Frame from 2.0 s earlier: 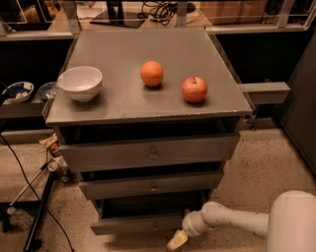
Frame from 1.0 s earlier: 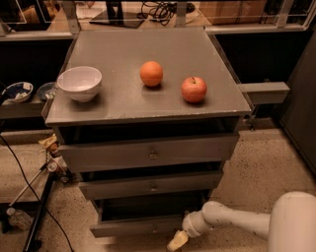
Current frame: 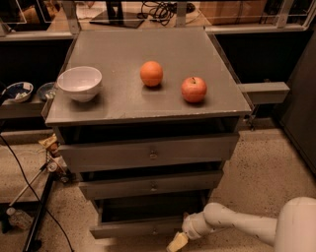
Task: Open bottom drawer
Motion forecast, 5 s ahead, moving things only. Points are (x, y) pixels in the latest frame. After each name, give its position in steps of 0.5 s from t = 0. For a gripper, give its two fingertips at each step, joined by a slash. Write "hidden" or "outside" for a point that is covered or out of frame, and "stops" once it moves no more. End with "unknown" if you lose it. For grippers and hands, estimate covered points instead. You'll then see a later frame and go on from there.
white robot gripper with yellow fingers: (168, 250)/(180, 236) (168, 249)/(179, 235) (167, 245)/(179, 231) (166, 247)/(177, 233) stops

